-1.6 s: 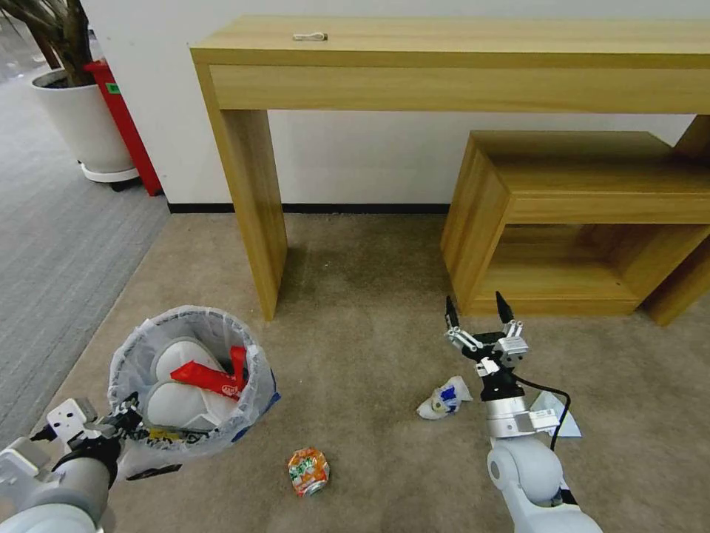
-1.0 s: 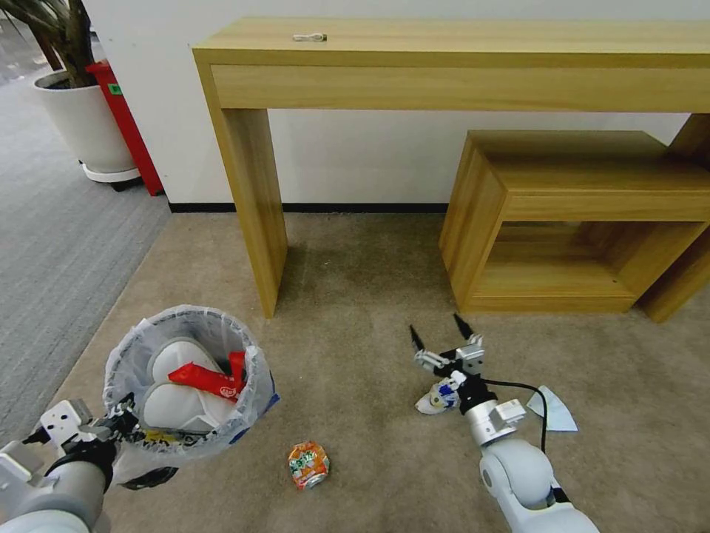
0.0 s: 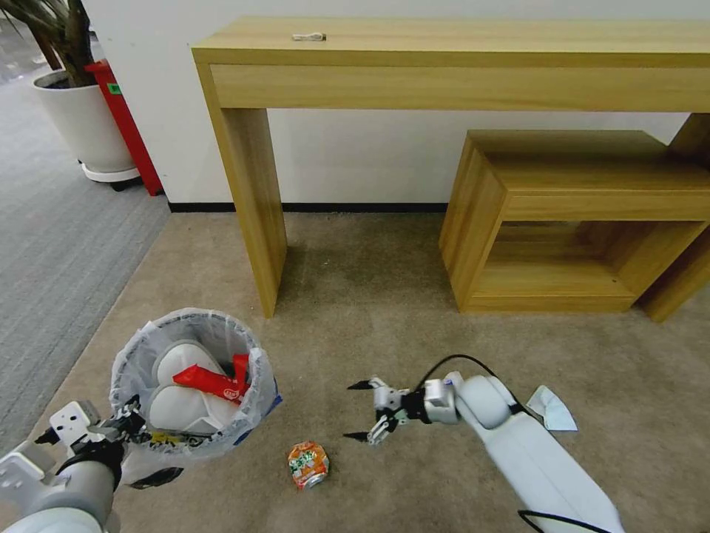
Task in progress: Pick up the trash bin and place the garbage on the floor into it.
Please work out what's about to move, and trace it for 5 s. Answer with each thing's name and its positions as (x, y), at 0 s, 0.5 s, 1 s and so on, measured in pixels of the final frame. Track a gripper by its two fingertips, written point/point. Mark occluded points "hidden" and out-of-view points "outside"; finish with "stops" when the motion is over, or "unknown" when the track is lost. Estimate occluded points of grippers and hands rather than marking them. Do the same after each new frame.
trash bin with white liner: (193, 394) (193, 396) (192, 397) (189, 399) (188, 400) (181, 400) (181, 396) (182, 398) (184, 399) (201, 399) (216, 402)
crushed orange soda can: (308, 465) (308, 465) (308, 465) (308, 465) (308, 465) (308, 465) (311, 460) (308, 462) (312, 461) (302, 430) (296, 390)
robot's left gripper: (137, 399)/(138, 399) (127, 405)/(127, 404) (135, 402)/(136, 402) (133, 404)/(134, 404) (132, 404)/(132, 404) (125, 404)/(126, 404) (127, 401)/(128, 401) (128, 402)/(128, 402) (130, 402)/(130, 402) (148, 402)/(149, 402) (166, 406)/(166, 405)
robot's right gripper: (350, 390)/(347, 437) (316, 416)/(316, 463) (321, 425)/(321, 471) (322, 441)/(327, 488) (324, 437)/(330, 483) (308, 452)/(317, 498) (311, 449)/(320, 494) (312, 459)/(317, 485) (320, 470)/(320, 474) (310, 440)/(310, 445) (326, 379)/(326, 384)

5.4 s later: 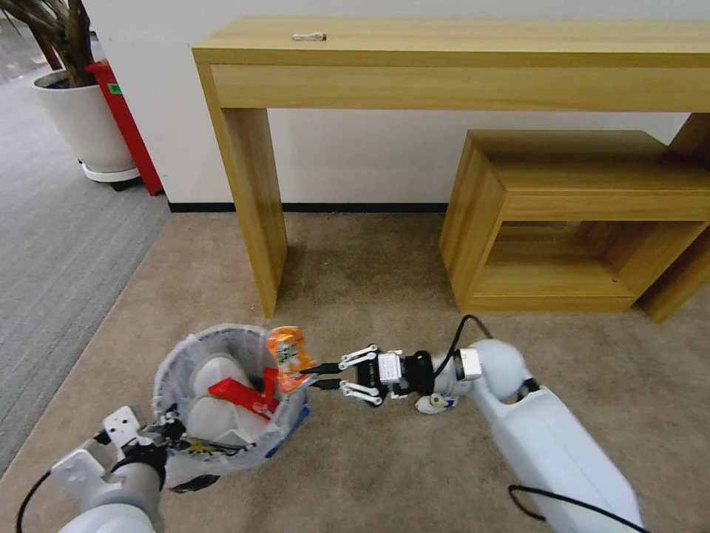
trash bin with white liner: (229, 404) (255, 405) (254, 405) (240, 388) (225, 382) (225, 386) (222, 386) (222, 387) (226, 390) (238, 394) (249, 398)
crushed orange soda can: (291, 359) (294, 395) (273, 430) (265, 410) (250, 403) (250, 409) (248, 408) (248, 408) (253, 411) (263, 415) (272, 420)
white and blue plastic wrapper: (443, 394) (443, 394) (443, 394) (443, 394) (443, 394) (443, 394) (443, 394) (443, 394) (437, 386) (408, 340) (379, 294)
robot's left gripper: (179, 408)/(179, 408) (214, 405)/(214, 405) (201, 405)/(201, 404) (185, 390)/(186, 389) (172, 385)/(172, 384) (171, 389)/(172, 389) (169, 388)/(169, 388) (167, 389)/(167, 389) (169, 390)/(170, 390) (172, 391)/(172, 391) (188, 398)/(189, 398)
robot's right gripper: (302, 378)/(302, 384) (290, 394)/(290, 405) (316, 314)/(302, 353) (496, 253)/(446, 261) (563, 281)/(509, 278) (526, 348)/(482, 333) (487, 392)/(450, 374) (466, 402)/(429, 389) (456, 400)/(438, 394) (447, 391)/(446, 391) (404, 304)/(404, 304)

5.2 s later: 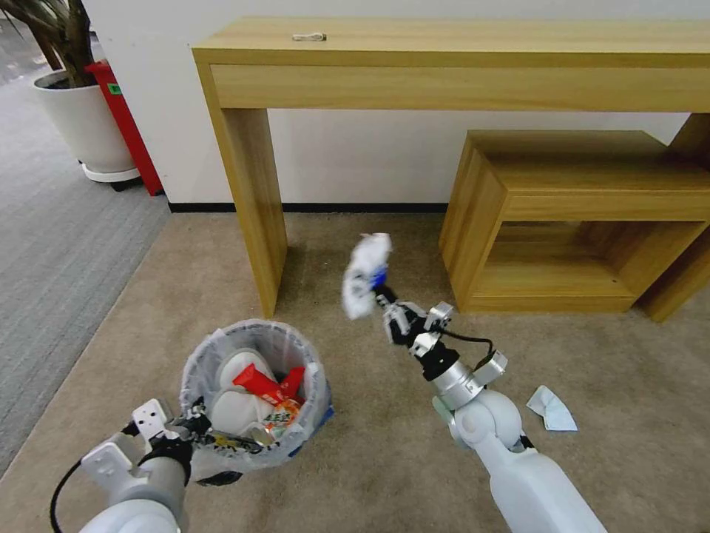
trash bin with white liner: (254, 400) (266, 401) (279, 401) (283, 400) (251, 389) (219, 378) (210, 373) stops
crushed orange soda can: (276, 422) (288, 422) (299, 423) (303, 422) (271, 411) (240, 398) (231, 394) stops
white and blue plastic wrapper: (367, 275) (344, 313) (320, 350) (297, 379) (267, 371) (236, 359) (226, 356) stops
wooden stick: hidden hidden hidden hidden hidden (581, 531) (580, 530) (576, 529) (544, 500) (494, 465) (455, 447)
light blue face mask: (551, 410) (551, 410) (551, 410) (551, 410) (551, 410) (551, 410) (549, 408) (543, 404) (490, 376) (427, 356) (380, 352)
robot's left gripper: (201, 401)/(201, 401) (241, 403)/(242, 403) (243, 402)/(243, 402) (232, 399)/(232, 398) (195, 387)/(195, 387) (156, 378)/(157, 378) (154, 377)/(155, 377) (159, 376)/(159, 376) stops
robot's right gripper: (374, 282)/(374, 282) (319, 338)/(319, 338) (321, 346)/(313, 362) (365, 310)/(337, 341) (513, 271)/(462, 282) (626, 269)/(561, 271) (648, 268)/(579, 270) (647, 271)/(579, 271) (648, 275)/(580, 273) (631, 279)/(565, 281) (630, 279)/(564, 281)

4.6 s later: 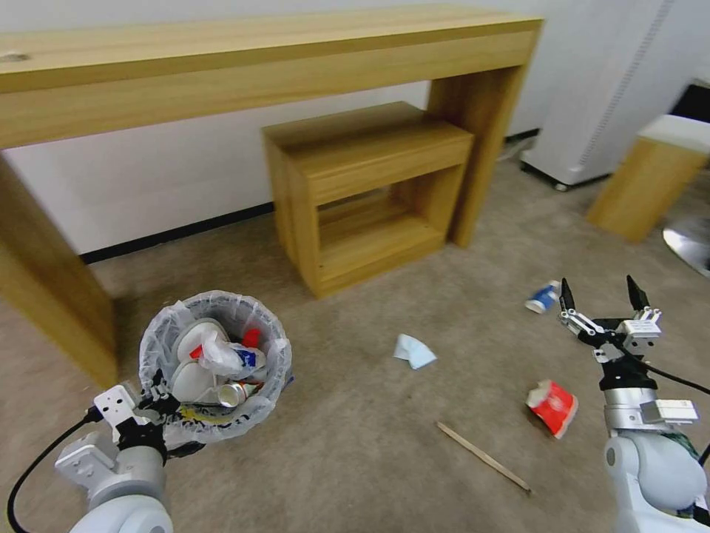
trash bin with white liner: (214, 372) (213, 370) (212, 368) (209, 366) (201, 366) (193, 366) (187, 368) stops
crushed orange soda can: (237, 393) (236, 392) (235, 390) (233, 389) (226, 388) (219, 388) (215, 389) stops
white and blue plastic wrapper: (230, 355) (227, 356) (225, 356) (221, 357) (213, 358) (204, 359) (198, 361) stops
wooden stick: (484, 457) (447, 444) (411, 431) (382, 423) (382, 437) (383, 452) (383, 461) stops
light blue face mask: (414, 352) (372, 352) (330, 353) (296, 355) (294, 366) (293, 377) (292, 383) stops
robot's left gripper: (160, 374)/(161, 373) (159, 372)/(160, 372) (159, 370)/(159, 370) (156, 370)/(157, 369) (143, 370)/(143, 370) (134, 371)/(135, 371) (130, 371)/(130, 371) stops
robot's right gripper: (630, 280)/(564, 282) (630, 278)/(564, 280) (629, 277)/(564, 280) (626, 277)/(561, 279) (627, 278)/(562, 280) (623, 278)/(559, 280) (531, 305)/(482, 322) (447, 370)/(424, 405) (417, 394)/(406, 434) (386, 414)/(373, 450) (385, 438)/(377, 472)

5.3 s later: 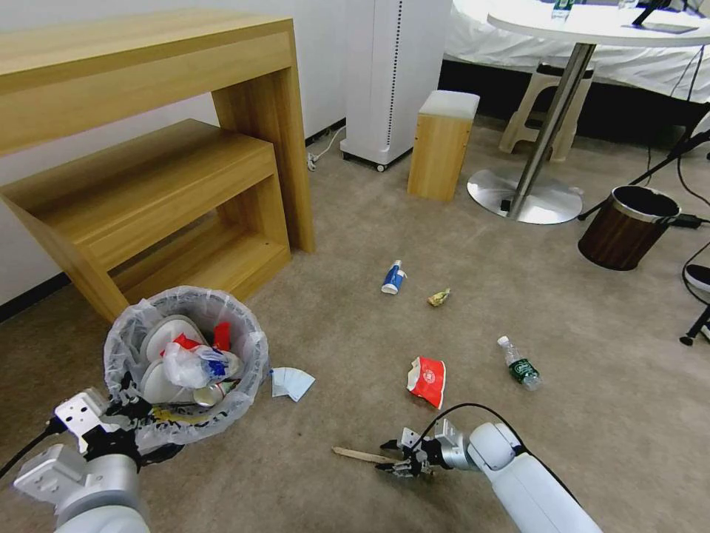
trash bin with white liner: (185, 371) (185, 371) (201, 378) (251, 400) (300, 419) (305, 415) (307, 410) (269, 392) (222, 396) (180, 400) (154, 397)
crushed orange soda can: (214, 392) (214, 392) (227, 401) (273, 426) (317, 447) (322, 443) (325, 437) (289, 417) (243, 420) (202, 423) (180, 418)
white and blue plastic wrapper: (196, 364) (196, 364) (210, 372) (256, 395) (301, 414) (305, 410) (307, 405) (272, 387) (226, 388) (185, 390) (162, 388)
wooden stick: (383, 461) (387, 457) (374, 397) (350, 347) (328, 333) (316, 364) (300, 392) (247, 394) (196, 399) (153, 402) (127, 400)
robot's left gripper: (129, 377)/(130, 376) (129, 377)/(130, 377) (142, 381)/(143, 381) (194, 395)/(195, 394) (251, 421)/(252, 421) (264, 412)/(264, 412) (257, 408)/(257, 408) (216, 390)/(216, 390) (138, 399)/(139, 398) (122, 402)/(123, 401) (93, 402)/(94, 402)
robot's right gripper: (385, 448)/(380, 469) (386, 459)/(386, 459) (376, 409)/(376, 409) (357, 335)/(357, 335) (335, 336)/(335, 336) (312, 371)/(312, 371) (314, 374)/(312, 392) (351, 326)/(339, 376) (453, 261)/(407, 285) (500, 285)/(450, 295) (506, 295)/(455, 303)

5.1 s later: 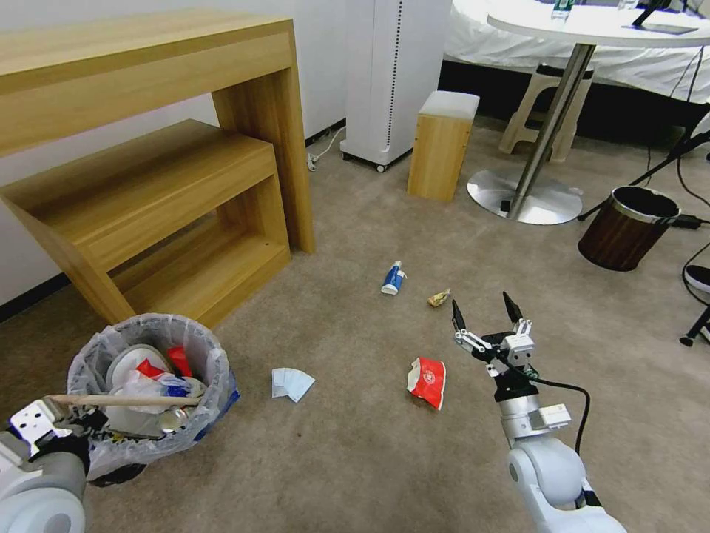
trash bin with white liner: (151, 396) (155, 396) (161, 399) (157, 412) (163, 421) (178, 421) (194, 414) (198, 410) (201, 408) stops
crushed orange soda can: (177, 417) (182, 417) (186, 421) (179, 436) (184, 444) (199, 443) (216, 437) (221, 434) (225, 432) stops
white and blue plastic wrapper: (159, 388) (164, 387) (169, 389) (163, 405) (168, 413) (182, 414) (198, 406) (202, 402) (207, 400) stops
wooden stick: (123, 400) (128, 401) (132, 403) (129, 416) (135, 424) (150, 424) (166, 416) (170, 413) (173, 410) stops
light blue face mask: (292, 383) (295, 403) (300, 422) (300, 422) (316, 422) (327, 422) stops
robot's left gripper: (93, 402)/(93, 402) (98, 402)/(98, 401) (104, 402)/(105, 402) (93, 417)/(93, 416) (106, 424)/(106, 424) (123, 431)/(124, 431) (136, 417)/(137, 417) (146, 415)/(147, 415) (147, 411)/(148, 411) stops
robot's right gripper: (504, 296)/(453, 304) (498, 295)/(448, 305) (495, 295)/(445, 305) (491, 295)/(441, 306) (488, 294)/(438, 305) (471, 306)/(425, 318) (386, 358)/(359, 386) (361, 388)/(339, 415) (343, 391)/(325, 414) (335, 406)/(325, 421) (342, 417)/(342, 418)

